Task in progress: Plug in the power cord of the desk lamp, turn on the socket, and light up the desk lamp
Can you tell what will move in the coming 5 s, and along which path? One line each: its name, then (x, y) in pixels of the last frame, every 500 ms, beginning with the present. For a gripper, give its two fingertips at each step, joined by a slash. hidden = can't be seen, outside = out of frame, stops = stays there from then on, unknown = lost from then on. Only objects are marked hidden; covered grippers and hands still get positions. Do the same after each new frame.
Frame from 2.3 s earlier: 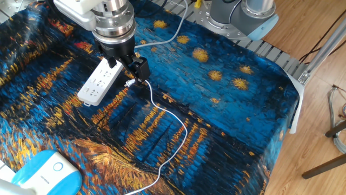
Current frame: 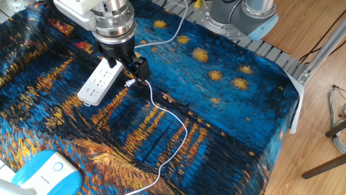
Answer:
gripper: (139, 81)/(116, 65) (139, 81)/(116, 65) (139, 81)/(116, 65) (129, 76)/(126, 75) (120, 79)/(120, 79) (117, 82)/(117, 81) (123, 86)/(122, 86) (123, 86)/(123, 86) (121, 88)/(121, 87) (122, 87)/(122, 86) (131, 83)/(130, 83)

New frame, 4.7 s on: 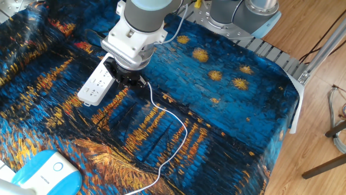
gripper: (123, 86)/(122, 86) (133, 84)/(132, 83) (131, 88)/(123, 83) (135, 92)/(121, 84) (137, 91)/(124, 83) (135, 89)/(123, 81) (135, 89)/(123, 80) (137, 90)/(125, 83) (140, 89)/(128, 80) (144, 86)/(132, 77) (139, 86)/(127, 78)

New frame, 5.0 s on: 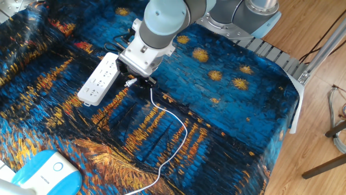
gripper: (139, 86)/(127, 78) (135, 89)/(123, 80) (132, 91)/(120, 82) (130, 92)/(118, 83) (131, 92)/(119, 83) (134, 87)/(124, 79) (135, 86)/(125, 77) stops

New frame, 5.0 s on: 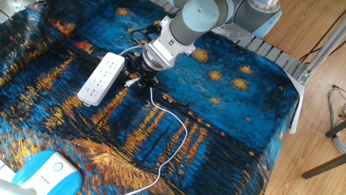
white lamp power plug: (130, 83) (130, 83) (130, 83) (130, 83) (130, 83) (131, 82) (131, 80) (133, 74) (131, 64) (140, 66) (147, 68)
gripper: (135, 85)/(128, 77) (135, 84)/(127, 76) (135, 85)/(128, 77) (135, 84)/(129, 79) (136, 85)/(130, 79) (135, 83)/(132, 80) (134, 79)/(134, 78) (135, 68)/(135, 68) (131, 60)/(131, 60) (146, 66)/(146, 66) (146, 64)/(146, 64)

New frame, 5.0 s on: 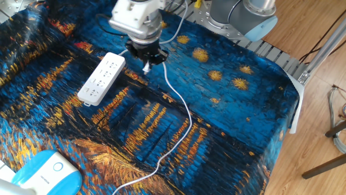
white lamp power plug: (147, 68) (137, 65) (129, 62) (132, 65) (123, 64) (118, 62) (113, 61) stops
gripper: (149, 65)/(149, 65) (138, 60)/(138, 60) (131, 60)/(130, 60) (136, 63)/(136, 63) (125, 61)/(125, 61) (112, 57)/(111, 56) (110, 58)/(110, 58) (109, 59)/(108, 59) (109, 59)/(109, 59) (112, 60)/(112, 60) (112, 59)/(112, 59)

